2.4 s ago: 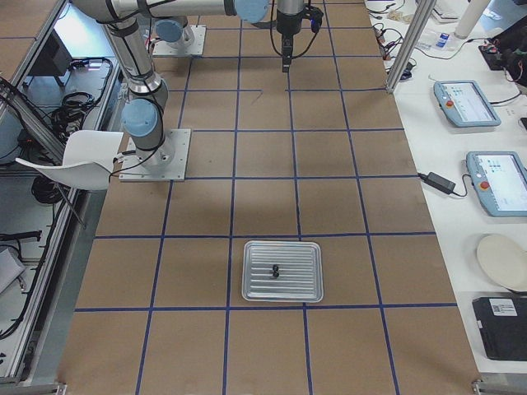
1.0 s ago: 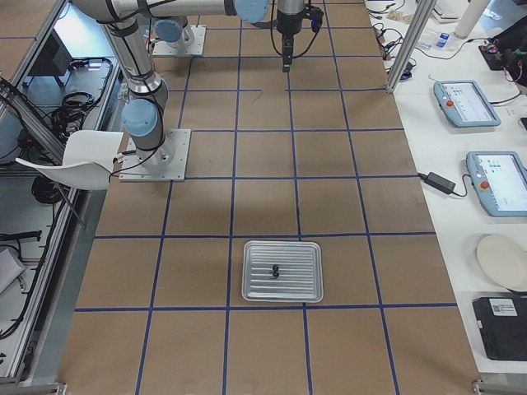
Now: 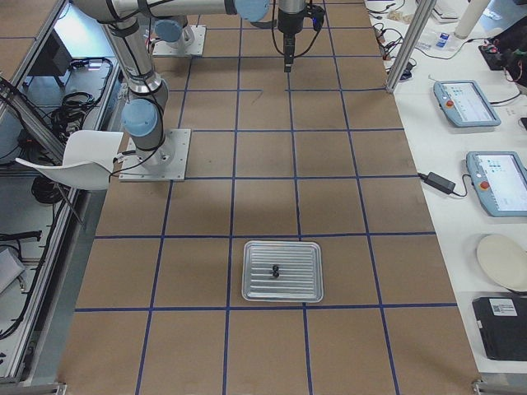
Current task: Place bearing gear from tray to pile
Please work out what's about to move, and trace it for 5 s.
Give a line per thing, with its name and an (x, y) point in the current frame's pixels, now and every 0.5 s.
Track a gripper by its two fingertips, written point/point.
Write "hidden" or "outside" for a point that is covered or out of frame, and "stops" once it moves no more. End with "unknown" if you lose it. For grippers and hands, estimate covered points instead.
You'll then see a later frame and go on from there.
robot's right gripper: (287, 56)/(287, 71) (288, 69)/(293, 86) (283, 112)/(293, 131) (277, 177)/(294, 198) (276, 213)/(297, 231) (275, 228)/(297, 242) (273, 253)/(297, 263) (266, 260)/(289, 269) (263, 265)/(284, 272) (267, 267)/(279, 271) (270, 268)/(277, 270)

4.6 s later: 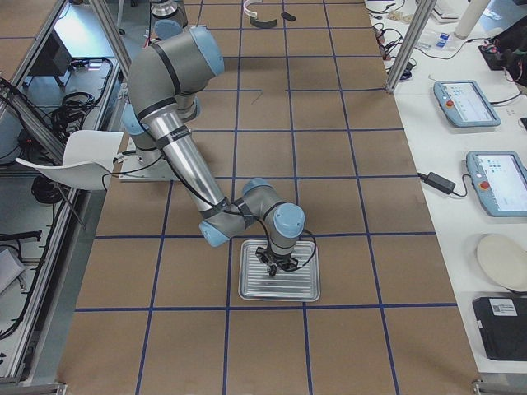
small black bearing gear: (272, 268) (278, 262) (282, 241) (284, 190) (285, 139) (285, 102) (283, 86) (284, 86) (284, 87) (284, 87) hidden
robot's left gripper: outside outside outside outside outside outside outside outside outside outside (298, 3)/(300, 13)
robot's right gripper: (269, 267)/(277, 271) (271, 268)/(277, 270) (284, 241)/(291, 244) (297, 178)/(302, 182) (289, 130)/(293, 134) (281, 96)/(283, 100) (283, 78)/(284, 82) (282, 78)/(283, 82) (286, 75)/(289, 88) (298, 90)/(304, 105) (301, 141)/(311, 159)

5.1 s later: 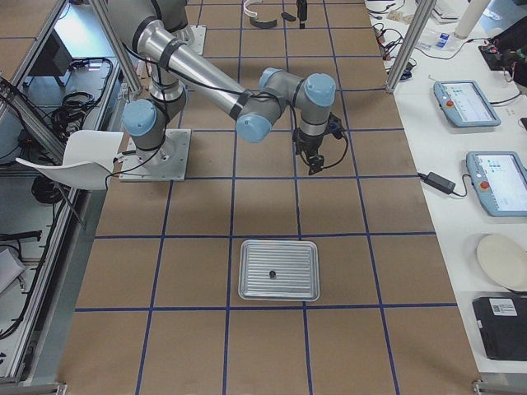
small black bearing gear: hidden hidden hidden (284, 87) (284, 87) (284, 87) (288, 69) (294, 43) (298, 23) hidden hidden
small black bearing gear: (273, 274) hidden hidden hidden hidden hidden hidden hidden hidden hidden (308, 190)
robot's left gripper: (300, 16)/(303, 27) (297, 51)/(299, 63) (290, 67)/(291, 80) (285, 73)/(286, 85) (283, 78)/(285, 87) (283, 81)/(284, 88) (286, 79)/(286, 83) (296, 50)/(296, 54) (298, 15)/(298, 18) outside outside
robot's right gripper: (299, 154)/(311, 173) (286, 205)/(301, 226) (263, 251)/(279, 274) (258, 265)/(272, 288) (265, 261)/(278, 283) (266, 260)/(279, 282) (267, 261)/(279, 280) (268, 262)/(279, 280) (271, 269)/(275, 275) (276, 265)/(280, 271) (298, 207)/(302, 213)

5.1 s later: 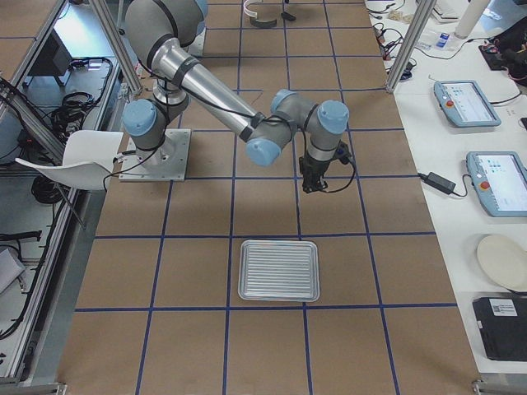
small black bearing gear: (308, 190) (301, 152) (294, 114) (289, 84) (289, 86) stops
robot's left gripper: outside/(287, 1) outside outside/(291, 1) (296, 1)/(294, 10) (292, 9)/(292, 18) (291, 17)/(291, 26) (293, 35)/(295, 45) (290, 64)/(290, 75) (293, 77)/(294, 88) (292, 80)/(292, 91) (290, 82)/(290, 90)
robot's right gripper: (305, 188)/(308, 193) (311, 132)/(313, 136) (299, 93)/(300, 97) (289, 81)/(288, 84) (291, 80)/(291, 86) (306, 76)/(306, 91) (312, 76)/(312, 91) (306, 64)/(304, 80) (297, 52)/(295, 68) (302, 51)/(301, 66) (303, 51)/(302, 66)

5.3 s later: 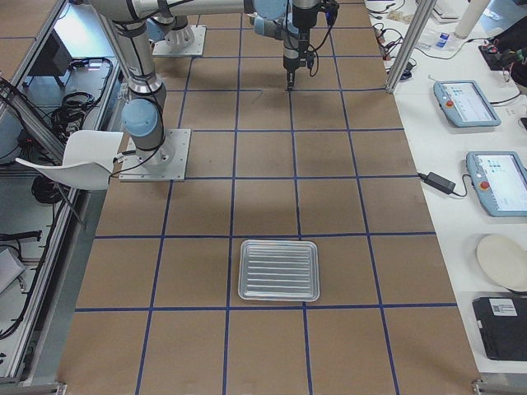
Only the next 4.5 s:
robot's left gripper: (291, 83)/(291, 88) (294, 73)/(294, 76) (295, 37)/(295, 40) (289, 12)/(288, 14) (285, 5)/(285, 7) (288, 7)/(287, 9) (288, 5)/(287, 10) outside/(290, 8) (289, 1)/(290, 12) outside

